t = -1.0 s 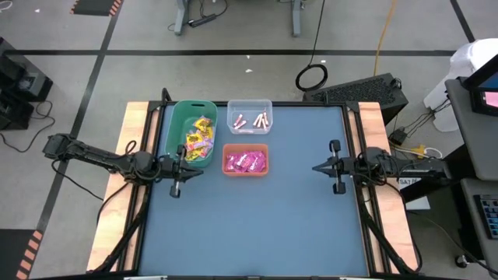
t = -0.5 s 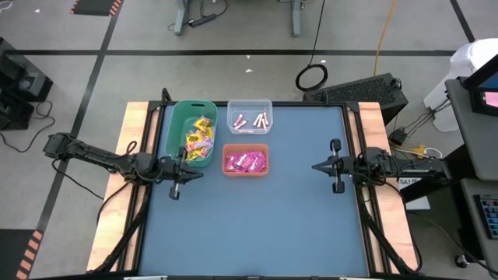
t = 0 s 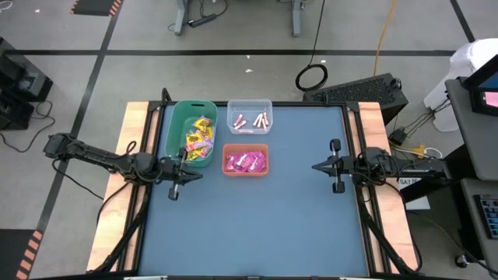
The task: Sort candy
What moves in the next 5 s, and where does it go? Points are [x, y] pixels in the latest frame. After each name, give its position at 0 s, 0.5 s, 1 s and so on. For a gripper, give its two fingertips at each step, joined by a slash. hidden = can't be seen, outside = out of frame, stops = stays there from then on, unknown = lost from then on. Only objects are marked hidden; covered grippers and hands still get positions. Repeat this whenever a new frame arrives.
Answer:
robot's left gripper: [203, 177]/[203, 178] [197, 176]/[197, 176] [195, 173]/[195, 174] [196, 166]/[195, 166] [196, 168]/[196, 169] [195, 166]/[195, 167] stops

